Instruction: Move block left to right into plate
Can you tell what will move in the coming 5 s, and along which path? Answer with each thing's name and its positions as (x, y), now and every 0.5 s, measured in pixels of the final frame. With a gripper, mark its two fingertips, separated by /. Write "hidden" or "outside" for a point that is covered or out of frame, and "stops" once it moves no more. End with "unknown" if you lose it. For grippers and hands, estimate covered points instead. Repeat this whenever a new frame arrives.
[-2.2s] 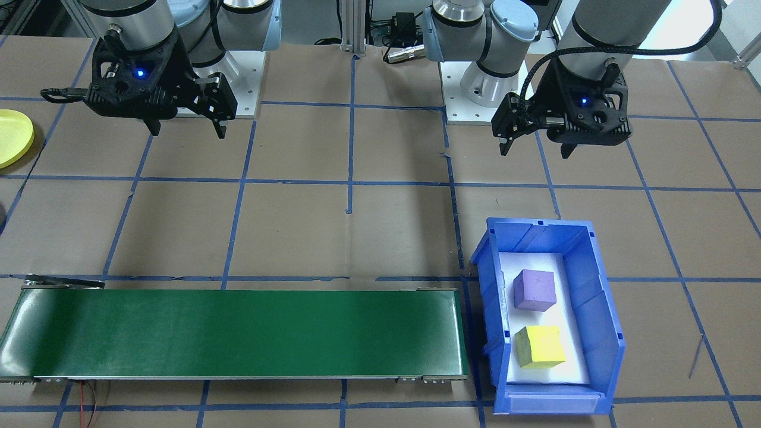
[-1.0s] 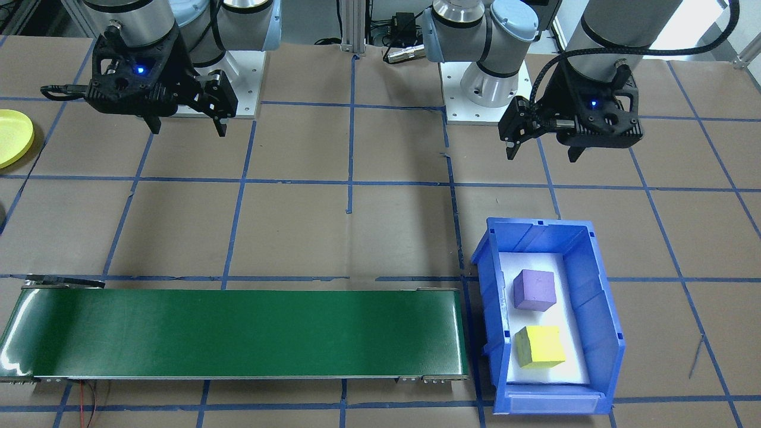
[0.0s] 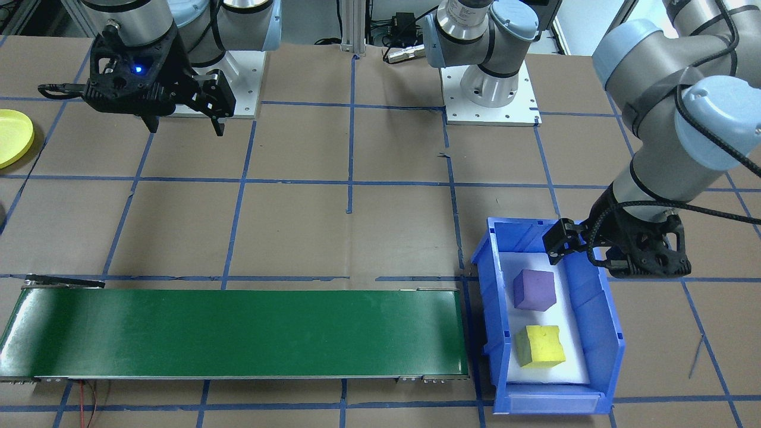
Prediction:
purple block: (535, 289) (535, 289) (535, 289) (540, 291) (544, 293) (527, 290) (495, 283) (462, 298) (429, 315) (407, 319) (389, 317)
right gripper: (553, 262)/(614, 269) (541, 271)/(599, 280) (529, 281)/(585, 292) (531, 285)/(581, 296) (533, 289)/(577, 301) (514, 285)/(556, 296) (477, 275)/(522, 284) (444, 291)/(487, 300) (411, 310)/(453, 319) (414, 315)/(465, 324) (477, 324)/(538, 334)

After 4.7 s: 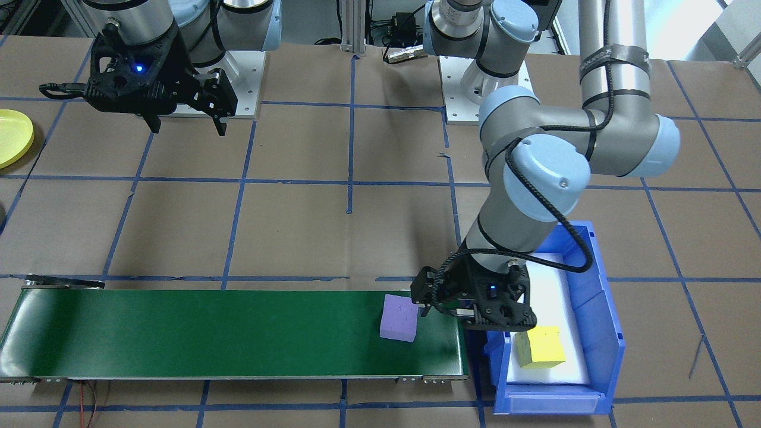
purple block: (400, 317) (380, 317) (362, 318) (344, 318) (325, 319) (306, 319) (287, 319) (268, 319) (250, 319) (232, 319) (214, 319)
yellow block: (540, 346) (540, 346) (540, 346) (540, 346) (535, 340) (521, 325) (508, 310) (480, 306) (444, 309) (426, 314) (417, 320)
left gripper: (156, 132)/(222, 134) (157, 132)/(222, 134) (157, 132)/(222, 134) (157, 132)/(222, 134) (156, 132)/(222, 135) (154, 133)/(221, 135) (152, 133)/(219, 135) (154, 162)/(220, 164) (160, 208)/(222, 211) (106, 257)/(190, 252) (24, 306)/(143, 290)
right gripper: (422, 314)/(480, 323) (520, 332)/(582, 343) (527, 337)/(584, 347) (522, 340)/(574, 350) (515, 336)/(562, 345) (502, 320)/(549, 327) (489, 303)/(535, 309) (461, 299)/(506, 305) (425, 302)/(468, 310) (405, 306)/(450, 315) (394, 310)/(443, 319)

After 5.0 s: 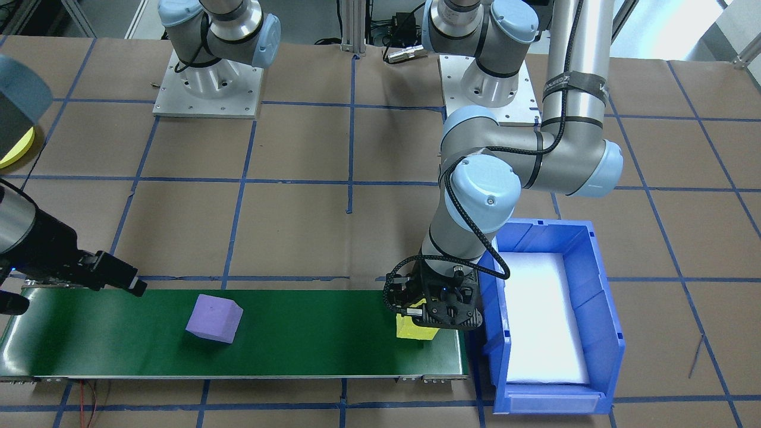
purple block: (214, 319) (195, 319) (177, 319) (157, 319) (138, 319) (120, 320) (109, 322) (98, 324) (52, 314) (4, 302) hidden
yellow block: (417, 320) (404, 318) (392, 316) (374, 315) (355, 315) (336, 315) (317, 316) (298, 316) (279, 316) (259, 316) (240, 316)
left gripper: (24, 306)/(143, 290) (18, 312)/(138, 294) (13, 318)/(134, 298) (14, 323)/(135, 301) (17, 327)/(137, 305) (18, 331)/(136, 309) (17, 333)/(129, 312) (15, 335)/(123, 314) (8, 323)/(70, 302) (0, 309)/(12, 287) outside
right gripper: (394, 310)/(442, 320) (423, 282)/(478, 289) (451, 255)/(513, 258) (473, 215)/(536, 218) (493, 173)/(556, 176) (506, 142)/(570, 146) (505, 138)/(570, 144) stops

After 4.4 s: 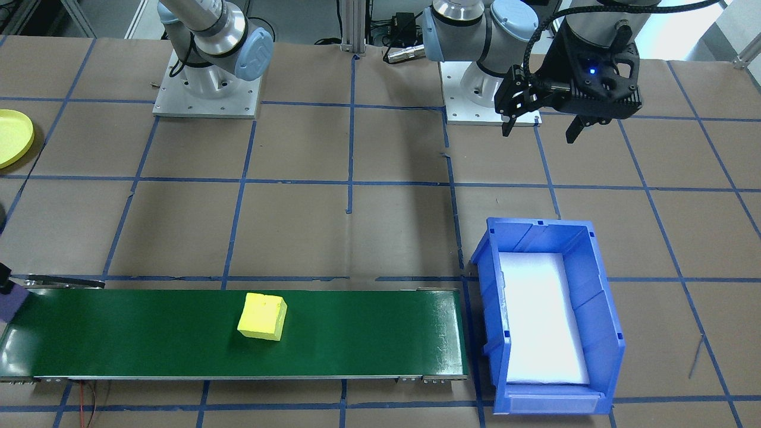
yellow block: (262, 316) (242, 316) (223, 316) (203, 316) (184, 316) (165, 316) (146, 316) (126, 317) (106, 317) (79, 304) (48, 284)
left gripper: (0, 309)/(12, 287) outside outside outside outside outside (0, 286)/(43, 271) (2, 301)/(76, 287) (3, 316)/(109, 302) (3, 309)/(96, 294) (1, 291)/(61, 275)

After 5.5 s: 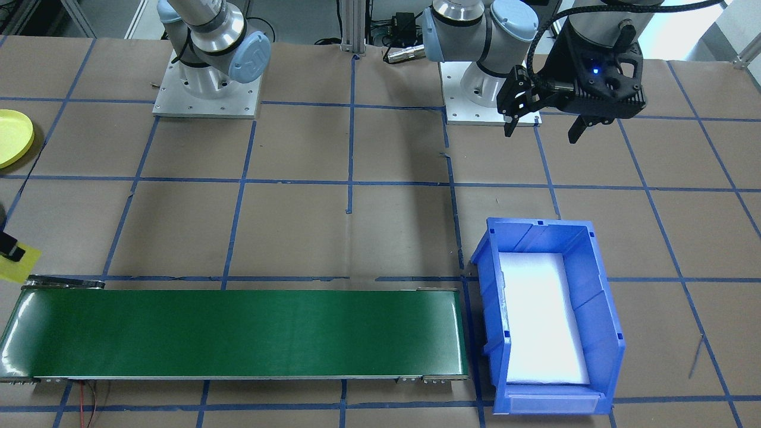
yellow block: (13, 262) (8, 207) (3, 153) (0, 127) stops
left gripper: (0, 271)/(23, 254) outside outside outside outside outside outside outside outside outside (121, 185)/(189, 149)

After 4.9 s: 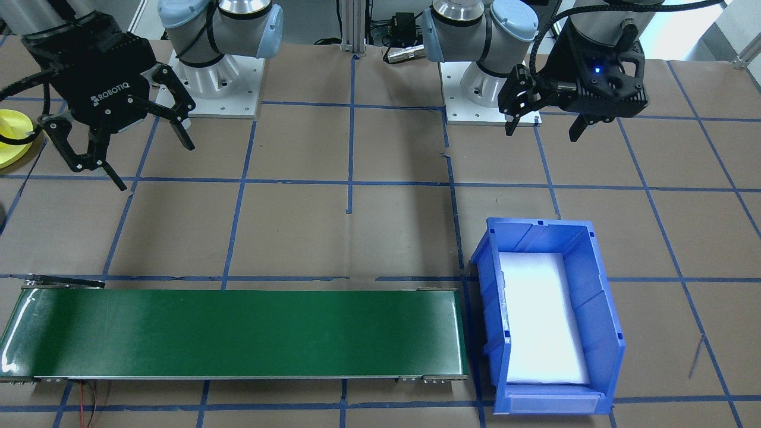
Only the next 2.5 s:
left gripper: (124, 189)/(191, 149) (116, 175)/(184, 149) (107, 161)/(177, 150) (106, 152)/(176, 153) (126, 160)/(196, 163) (146, 168)/(216, 172)

